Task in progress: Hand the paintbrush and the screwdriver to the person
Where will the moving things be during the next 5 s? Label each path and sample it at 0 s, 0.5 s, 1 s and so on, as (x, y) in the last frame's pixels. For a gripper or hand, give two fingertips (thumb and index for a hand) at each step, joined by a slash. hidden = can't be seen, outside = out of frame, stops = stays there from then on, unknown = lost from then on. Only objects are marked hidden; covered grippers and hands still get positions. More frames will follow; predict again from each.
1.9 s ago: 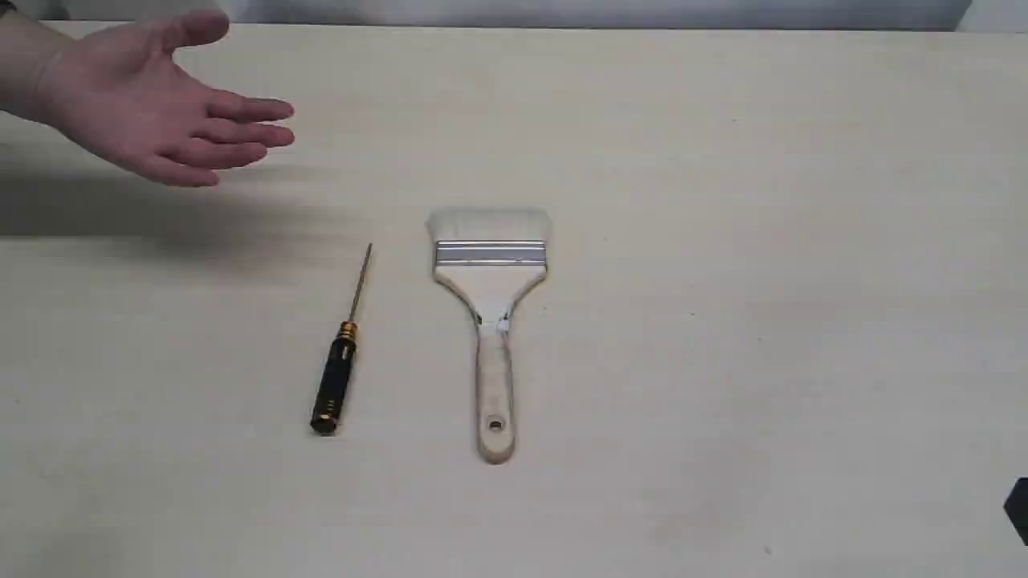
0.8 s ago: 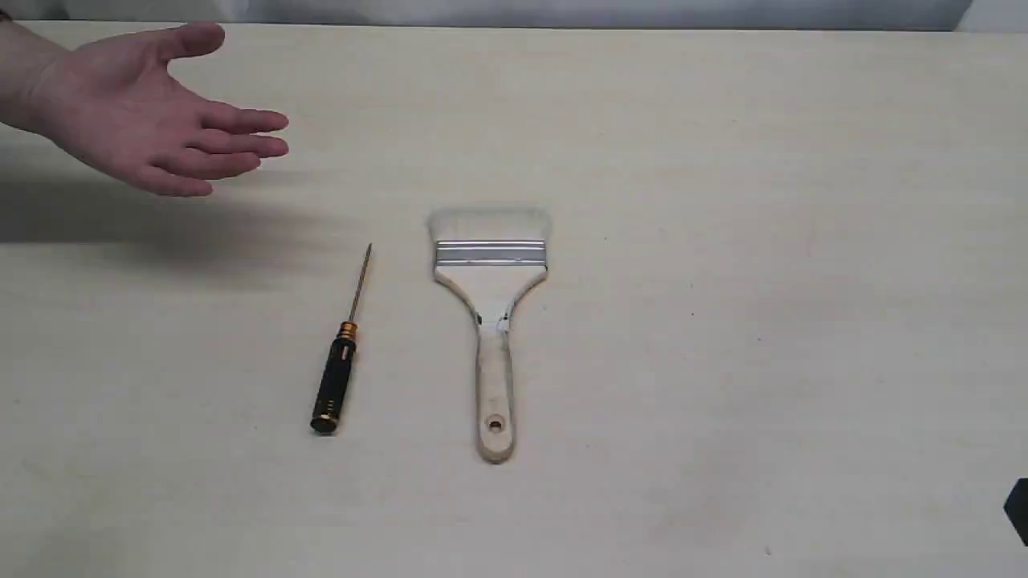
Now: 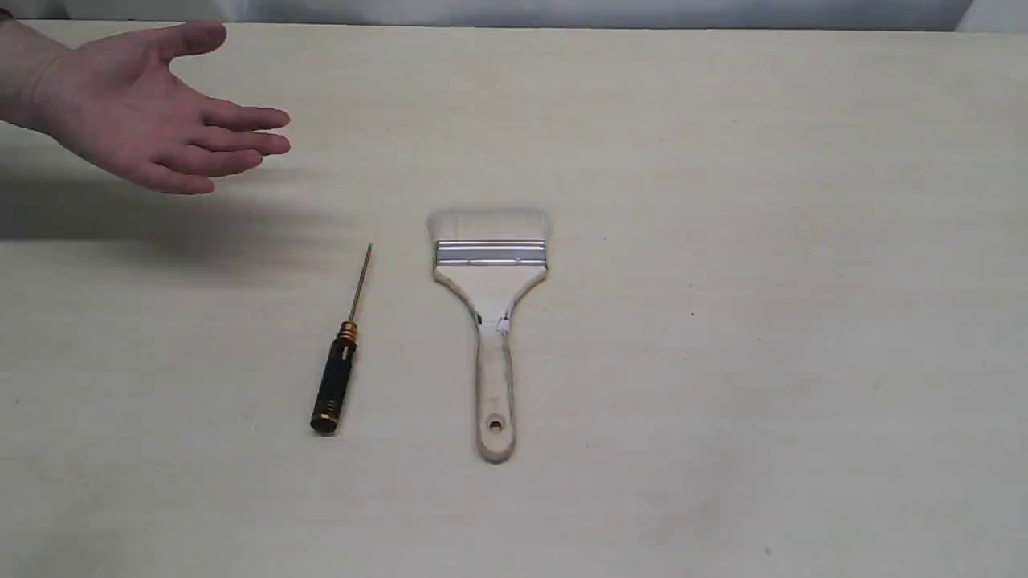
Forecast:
wide paintbrush with wooden handle: (491, 321) (491, 321) (491, 321) (491, 321) (491, 321) (491, 321) (491, 321) (491, 321) (494, 318) (499, 314) (391, 257)
person's hand: (223, 32)/(289, 117) (223, 29)/(289, 116) (225, 32)/(290, 119) (228, 33)/(292, 119) (231, 32)/(297, 115) (235, 32)/(302, 114) (245, 39)/(312, 122) (254, 46)/(320, 130) (253, 51)/(318, 137) (251, 58)/(313, 146) (239, 69)/(303, 159)
robot's right gripper: outside outside outside outside (879, 100)/(938, 111) (675, 127)/(748, 117) (482, 257)/(558, 239) (463, 355)/(531, 336) (455, 347)/(521, 333) (486, 335)/(526, 323) (471, 279)/(513, 259)

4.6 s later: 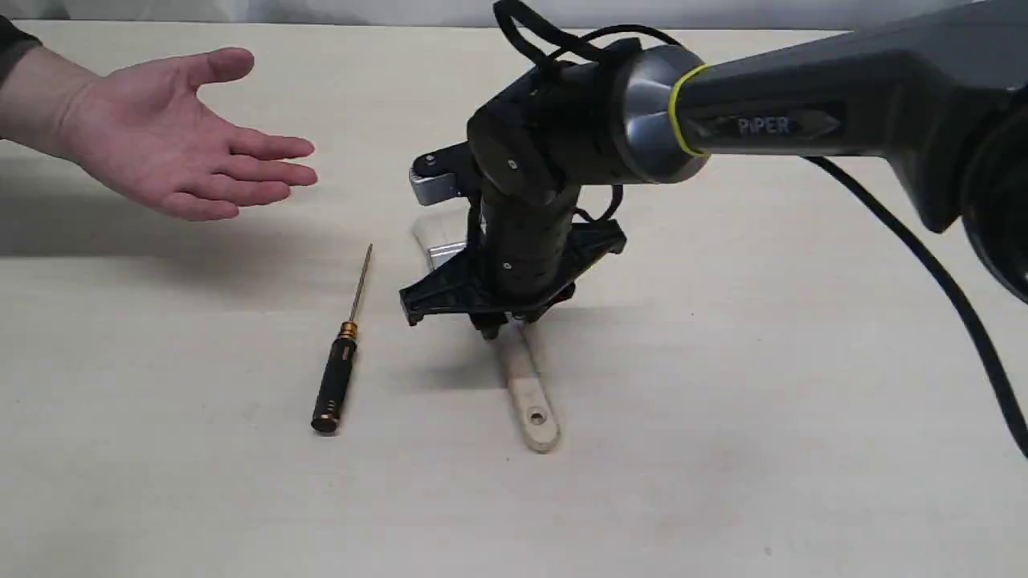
wide paintbrush with wooden handle: (500, 313) (364, 243) (228, 173) (182, 167) hidden hidden hidden hidden hidden hidden hidden
black and gold screwdriver: (342, 348) (342, 348) (342, 348) (342, 348) (342, 348) (342, 348) (339, 349) (321, 351) (298, 309) (203, 153) (155, 94)
person's hand: (251, 59)/(312, 148) (236, 71)/(301, 162) (222, 84)/(290, 176) (217, 116)/(288, 212) outside outside (161, 47)/(207, 106) (260, 25)/(318, 106) (273, 20)/(338, 106) (265, 56)/(337, 156) (237, 73)/(305, 175)
robot's right gripper: (490, 336)/(530, 322) (437, 236)/(482, 217) (148, 100)/(209, 79) (184, 218)/(258, 183) (265, 236)/(346, 203) (278, 327)/(352, 295) (291, 381)/(356, 350) (320, 392)/(347, 378) (319, 385)/(346, 370) (192, 195)/(227, 182) (158, 160)/(193, 142)

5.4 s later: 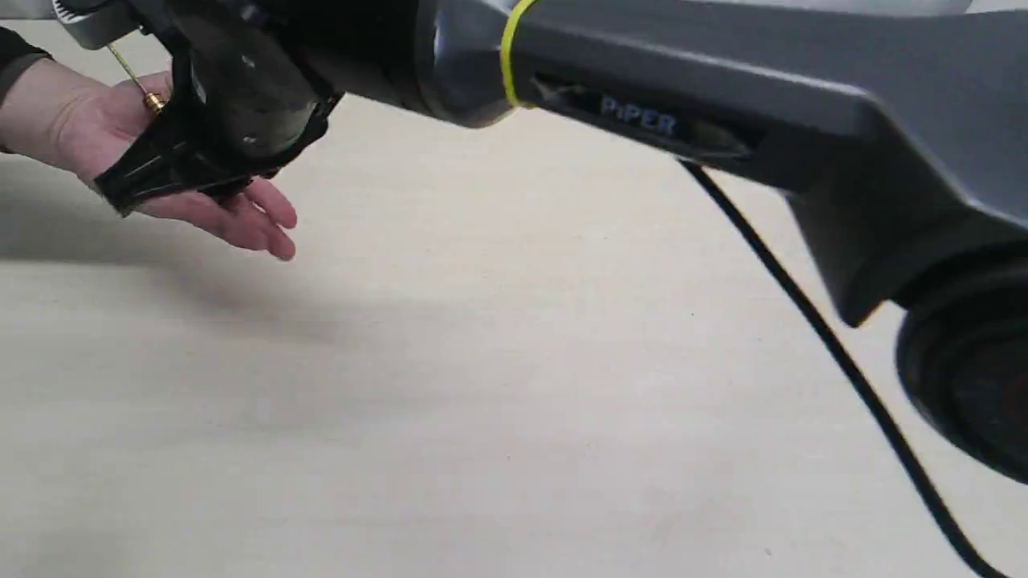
robot's right gripper: (207, 175)/(258, 146) (280, 61)/(288, 56) (461, 92)/(471, 85) (850, 303)/(858, 299) outside outside outside outside outside outside outside

